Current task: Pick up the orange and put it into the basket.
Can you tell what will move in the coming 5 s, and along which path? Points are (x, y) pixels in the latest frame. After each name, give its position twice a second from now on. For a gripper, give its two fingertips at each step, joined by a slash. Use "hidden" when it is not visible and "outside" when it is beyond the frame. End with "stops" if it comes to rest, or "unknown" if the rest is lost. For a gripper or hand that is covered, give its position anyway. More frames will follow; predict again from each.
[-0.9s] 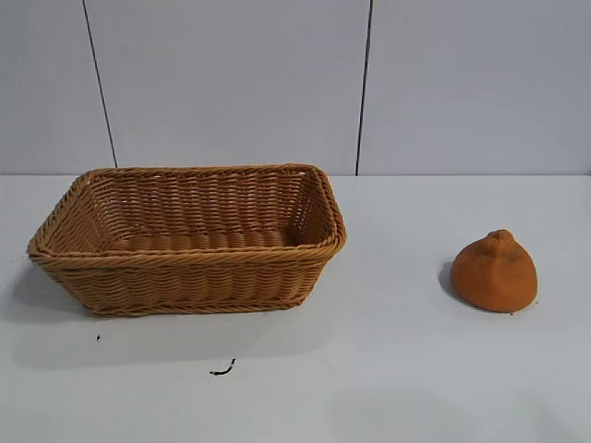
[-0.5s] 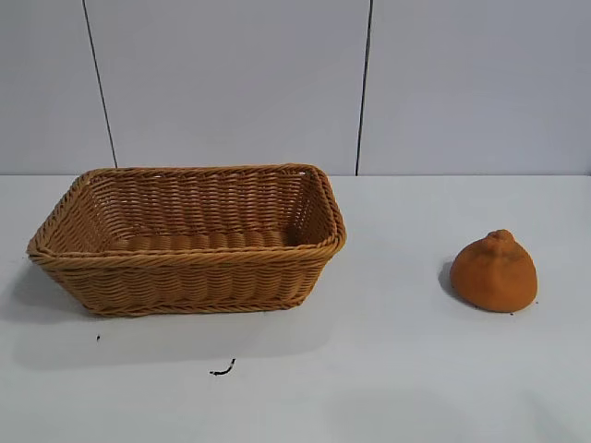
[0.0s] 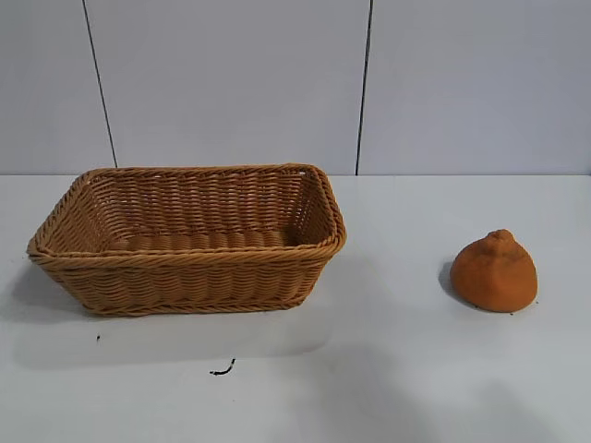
orange: (494, 273) (494, 273) (494, 273) (499, 257) (509, 219) (465, 122) (369, 94) (266, 122) (238, 203) (224, 243) (224, 244)
black gripper: outside outside (469, 233)/(564, 246) (478, 256)/(551, 263) (511, 224)/(537, 215) (471, 130)/(493, 118) (373, 102)/(396, 90) (264, 129)/(299, 118) (215, 199)/(280, 189) (194, 159)/(283, 152) (316, 115)/(401, 109)

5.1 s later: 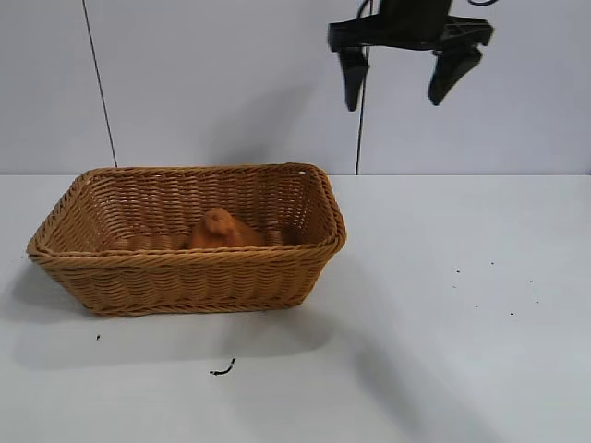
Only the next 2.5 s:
black gripper: (352, 111)/(435, 104) (465, 101)/(552, 104) (510, 111)/(579, 116) (589, 144)/(589, 150) outside outside

